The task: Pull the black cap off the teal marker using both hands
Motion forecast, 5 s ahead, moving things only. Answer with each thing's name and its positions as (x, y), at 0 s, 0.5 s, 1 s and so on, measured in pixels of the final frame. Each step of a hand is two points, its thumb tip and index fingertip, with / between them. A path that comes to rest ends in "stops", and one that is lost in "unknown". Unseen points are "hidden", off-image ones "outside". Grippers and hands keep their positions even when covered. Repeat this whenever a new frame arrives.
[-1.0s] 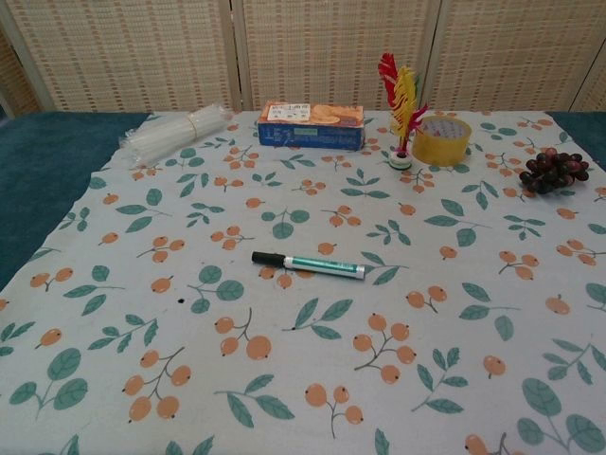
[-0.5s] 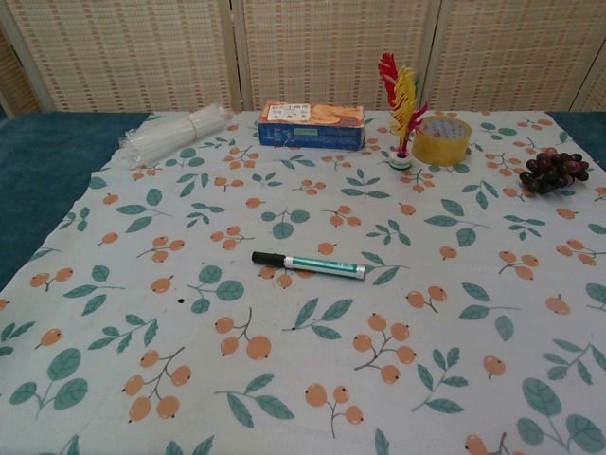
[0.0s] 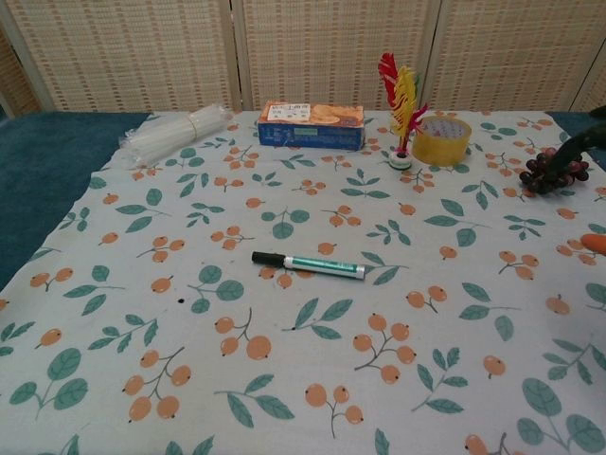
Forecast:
teal marker: (321, 266) (321, 266) (321, 266) (320, 268) (327, 272) (333, 271) (328, 264) (346, 225) (349, 181) (295, 180) (241, 180)
black marker cap: (268, 259) (268, 259) (268, 259) (268, 260) (273, 268) (279, 271) (273, 260) (291, 208) (302, 144) (248, 132) (190, 134)
left robot hand: outside outside outside outside outside outside outside outside (44, 183)/(88, 124) (117, 123)/(146, 102) (130, 126)/(155, 112)
right robot hand: (582, 240)/(548, 173) (441, 255)/(420, 210) (357, 270)/(345, 240) (326, 279)/(319, 256) (323, 282)/(320, 264) (329, 281)/(327, 264) (324, 275)/(321, 257) (340, 235)/(339, 217) (344, 191)/(347, 173) (290, 190)/(292, 171) (237, 192)/(241, 173)

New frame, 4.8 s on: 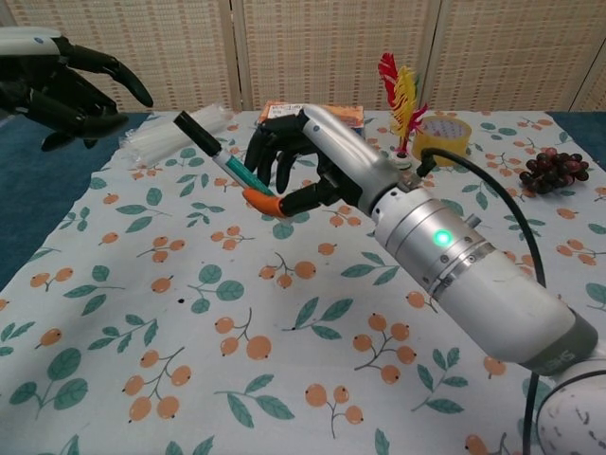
teal marker: (247, 179) (231, 182) (216, 180) (214, 182) (213, 184) (210, 185) (219, 185) (265, 194) (327, 232) (349, 252) (351, 254)
black marker cap: (198, 134) (179, 136) (164, 132) (163, 134) (162, 136) (159, 134) (153, 120) (142, 152) (152, 229) (186, 258) (199, 265)
left robot hand: (127, 118)/(151, 104) (135, 138)/(161, 123) (156, 143)/(181, 125) (159, 146)/(180, 130) (163, 148)/(179, 137) (164, 147)/(176, 139) (161, 134)/(173, 126) (149, 165)/(161, 157) (156, 243)/(165, 233) (168, 262)/(191, 237) (162, 245)/(194, 186)
right robot hand: (244, 192)/(248, 173) (225, 192)/(230, 173) (208, 189)/(214, 170) (207, 191)/(212, 171) (205, 193)/(211, 173) (202, 195)/(209, 175) (211, 195)/(217, 175) (261, 206)/(264, 185) (328, 243)/(325, 224) (354, 250)/(327, 202) (384, 217)/(352, 143)

